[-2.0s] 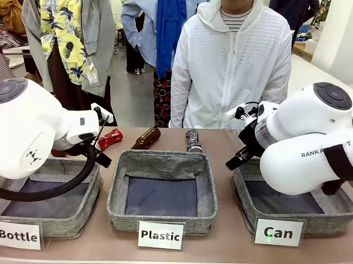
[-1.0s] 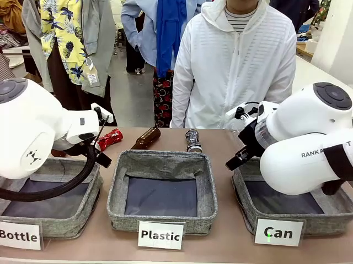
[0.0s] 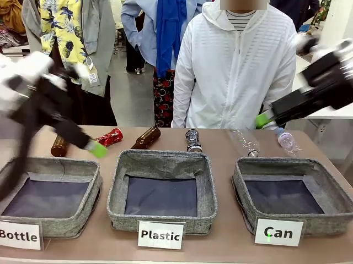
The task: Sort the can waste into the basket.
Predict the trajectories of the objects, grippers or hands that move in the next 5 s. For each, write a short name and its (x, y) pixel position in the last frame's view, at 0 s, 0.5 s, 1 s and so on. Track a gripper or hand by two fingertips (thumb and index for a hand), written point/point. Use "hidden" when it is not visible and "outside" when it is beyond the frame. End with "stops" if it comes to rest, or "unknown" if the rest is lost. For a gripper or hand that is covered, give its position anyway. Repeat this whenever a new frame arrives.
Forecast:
large clear plastic bottle: (244, 141) (244, 141) (244, 141) (244, 141) (244, 141) (244, 137) (235, 116) (217, 119) (201, 157) (188, 189) (190, 190)
hand on the left: outside outside (207, 101)/(208, 107) (227, 112)/(228, 119) (247, 123)/(248, 131) (249, 122)/(250, 131) (240, 104)/(237, 110) (227, 107)/(216, 108) (218, 147)/(203, 142) (210, 176)/(192, 174) (216, 140)/(198, 145)
robot's left gripper: (105, 155)/(96, 146) outside outside outside outside (79, 97)/(58, 94) (95, 118)/(76, 109) (97, 119)/(80, 111) (96, 125)/(94, 116) (54, 112)/(56, 104) (86, 120)/(81, 113)
robot's right gripper: (273, 124)/(256, 123) outside outside outside stops

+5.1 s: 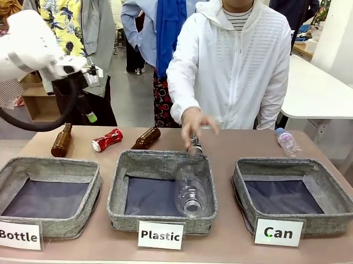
crushed red can: (108, 140) (108, 140) (108, 140) (108, 140) (104, 137) (88, 123) (72, 108) (60, 108) (49, 111) (37, 113) (146, 126)
brown glass bottle: (145, 140) (145, 140) (145, 140) (145, 140) (145, 140) (145, 140) (145, 140) (145, 141) (144, 141) (144, 141) (124, 134)
hand on the left: (218, 133)/(199, 140) (209, 130)/(196, 135) (199, 127)/(194, 130) outside outside outside (192, 122)/(189, 127) (182, 129)/(175, 132) (169, 137)/(157, 138) (156, 145)/(140, 145) (139, 137)/(120, 134)
robot's left gripper: (92, 121)/(86, 114) (92, 124)/(83, 116) (106, 136)/(97, 128) (110, 142)/(102, 133) (111, 143)/(104, 136) (108, 139)/(106, 136) (86, 112)/(85, 110) (17, 124)/(21, 119) (13, 131)/(18, 126) (43, 119)/(47, 114) (120, 120)/(124, 113)

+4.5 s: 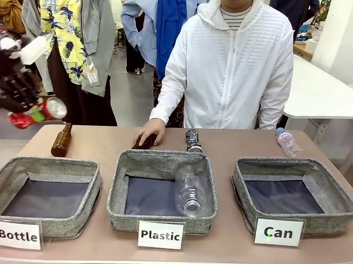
crushed red can: (37, 113) (146, 126) (254, 139) (299, 156) (290, 169) (283, 202) stops
brown glass bottle: (144, 141) (124, 134) (105, 128) (78, 144) hidden hidden hidden (73, 195) stops
hand on the left: (156, 145)/(140, 145) (139, 137)/(120, 134) (122, 130)/(100, 124) outside outside outside outside (148, 94)/(142, 97) (183, 112)/(178, 114) outside outside
robot's left gripper: (43, 119)/(47, 114) (120, 120)/(124, 113) (282, 136)/(282, 130) (305, 162)/(304, 156) (295, 172)/(296, 159) (296, 173)/(298, 153) (292, 177)/(294, 157) (267, 130)/(263, 116) (169, 123)/(162, 119) (81, 109)/(78, 114) outside/(7, 101)
robot's right gripper: outside outside outside outside outside outside outside outside outside outside (332, 153)/(351, 121)

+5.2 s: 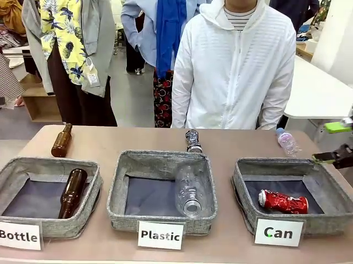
small plastic bottle with pink label and blue cap: (288, 143) (288, 143) (288, 143) (278, 133) (249, 121) (218, 131) (197, 154) (176, 178) (163, 196) (166, 196) (167, 196)
hand on the right: outside outside (274, 137)/(300, 144) (267, 135)/(286, 137) (241, 118)/(255, 123) (217, 119)/(226, 129) (208, 128)/(218, 139) (200, 136)/(209, 149) (204, 140)/(213, 151) (246, 118)/(250, 122) outside
robot's right gripper: (315, 158)/(325, 129) (314, 158)/(326, 128) (315, 158)/(326, 128) (303, 145)/(297, 130) (326, 133)/(327, 118) (300, 128)/(292, 117) outside outside outside (288, 130)/(272, 119) (267, 135)/(248, 126)

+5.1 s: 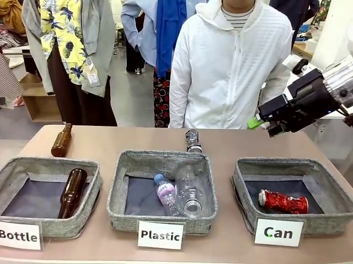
crushed black can: (193, 142) (193, 142) (193, 142) (193, 142) (193, 142) (193, 142) (194, 142) (201, 145) (217, 150) (232, 155) (266, 162)
brown glass bottle: (62, 141) (62, 141) (62, 141) (62, 141) (62, 141) (62, 141) (68, 141) (71, 139) (63, 133) (55, 128) (47, 158)
hand on the left: outside outside outside outside (120, 123)/(116, 125) (97, 128)/(82, 127) (85, 137)/(62, 131) (82, 141)/(57, 133) (75, 136)/(50, 128) (69, 131)/(43, 123) (62, 159)/(34, 156)
robot's right gripper: (268, 136)/(249, 126) (242, 136)/(215, 128) (222, 126)/(197, 123) (207, 132)/(184, 129) (204, 138)/(183, 138) (204, 143)/(184, 143) (197, 146)/(192, 146) (199, 146)/(190, 146) (201, 140)/(192, 140) (226, 146)/(218, 150) (275, 167)/(275, 175)

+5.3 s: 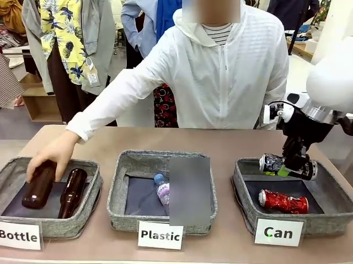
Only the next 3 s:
crushed red can: (283, 202) (283, 202) (291, 207) (295, 211) stops
crushed black can: (288, 167) (286, 168) (273, 177) (264, 182) stops
brown glass bottle: (42, 182) (46, 198) stops
hand on the left: (58, 180)/(28, 182) (56, 195)/(31, 199) (88, 136)/(73, 143) (132, 101)/(125, 108) (172, 111)/(169, 116) (180, 132)/(175, 135) outside
robot's left gripper: outside outside outside outside (52, 132)/(62, 146) stops
robot's right gripper: (280, 168)/(281, 175) (278, 167)/(280, 178) (279, 165)/(281, 179) (277, 164)/(277, 168) (294, 148)/(301, 122) (292, 150)/(298, 124) (293, 150)/(300, 125)

